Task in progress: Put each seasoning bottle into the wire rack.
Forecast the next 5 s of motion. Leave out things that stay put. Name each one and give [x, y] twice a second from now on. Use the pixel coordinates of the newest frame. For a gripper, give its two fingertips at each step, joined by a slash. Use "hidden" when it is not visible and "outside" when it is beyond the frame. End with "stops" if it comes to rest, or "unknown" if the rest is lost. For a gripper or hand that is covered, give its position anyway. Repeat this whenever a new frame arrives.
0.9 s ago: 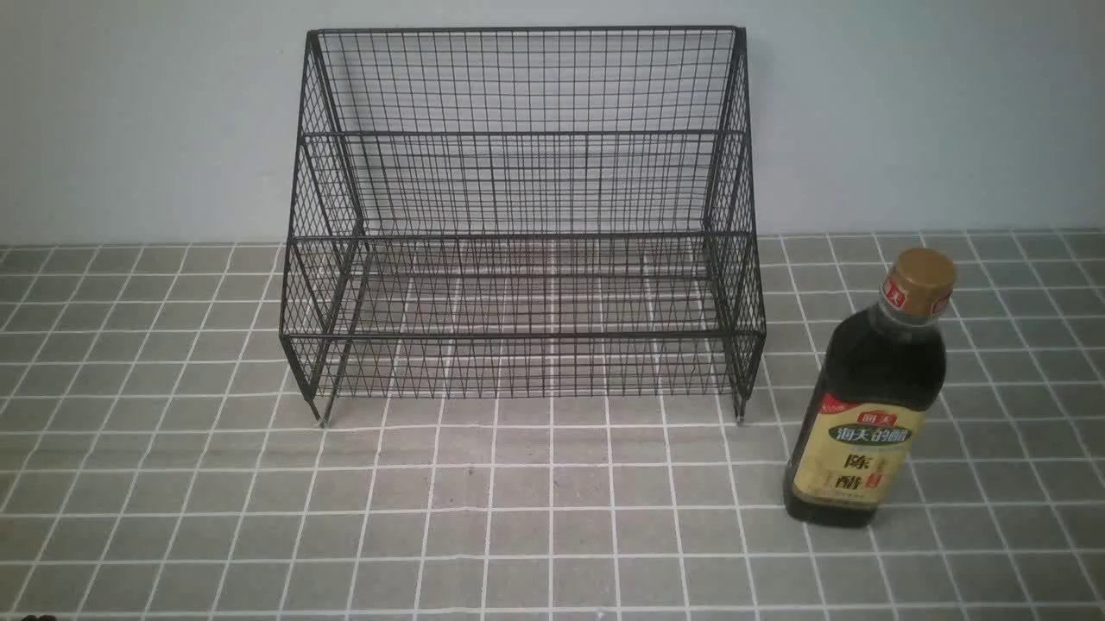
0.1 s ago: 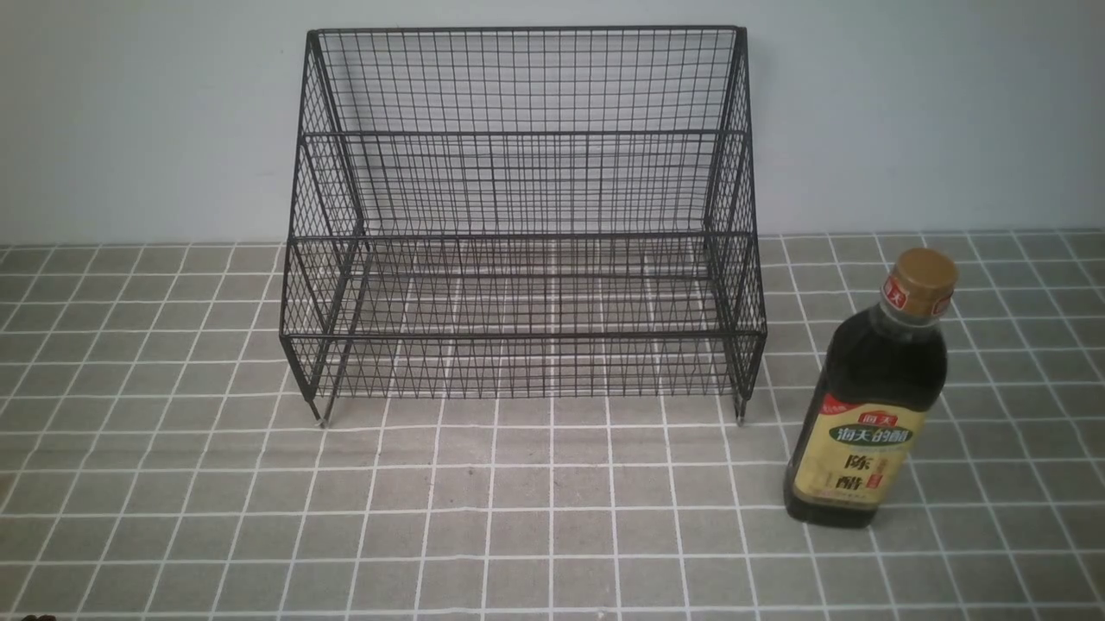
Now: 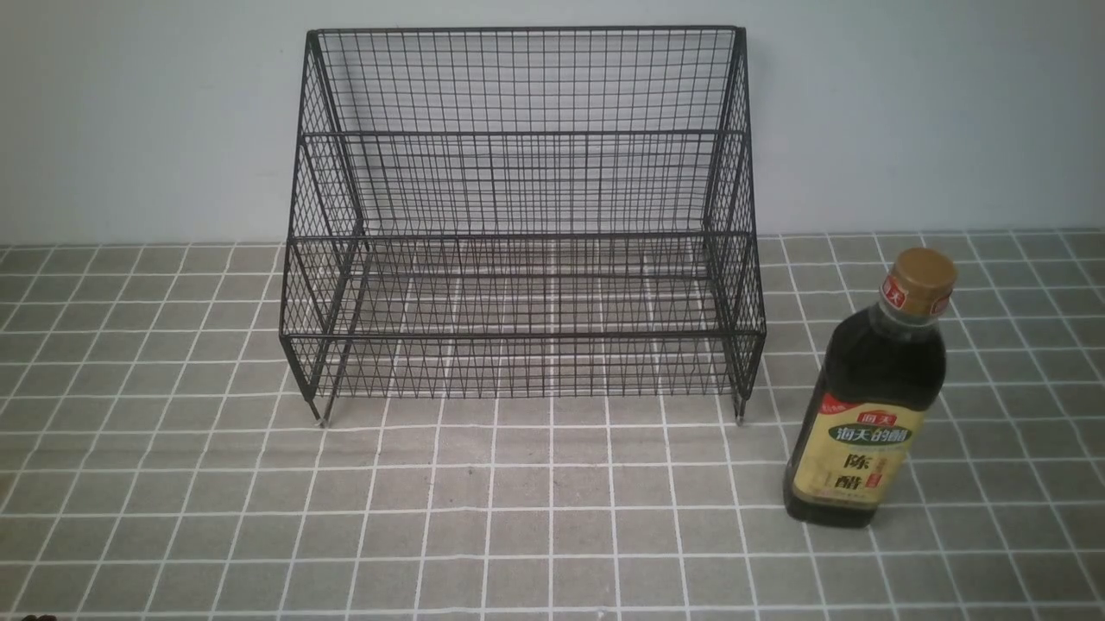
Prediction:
dark vinegar bottle with yellow label: [868, 397] [868, 397] [868, 397] [868, 397] [876, 396] [911, 394] [906, 164] [719, 132] [651, 187] [627, 240] [627, 240]
robot's right gripper: outside outside outside [994, 281]/[1011, 277] [848, 288]/[944, 256] [877, 302]/[925, 284] outside outside [616, 116]/[650, 106] [582, 134]/[630, 118] outside

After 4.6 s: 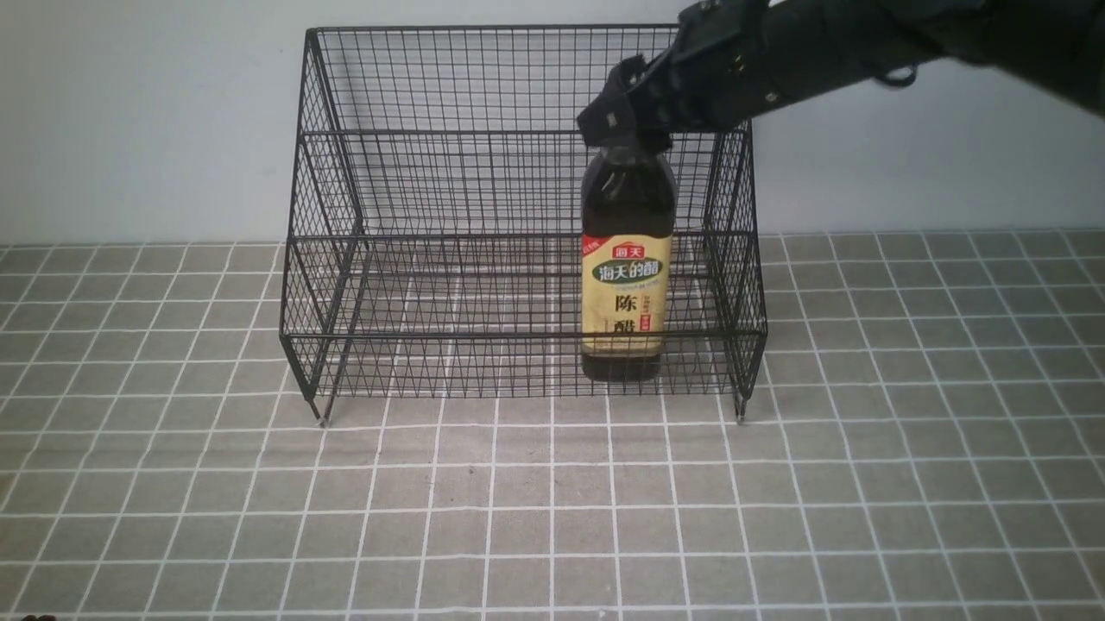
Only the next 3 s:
robot's right gripper: [588, 128]/[640, 108] outside outside outside outside outside outside

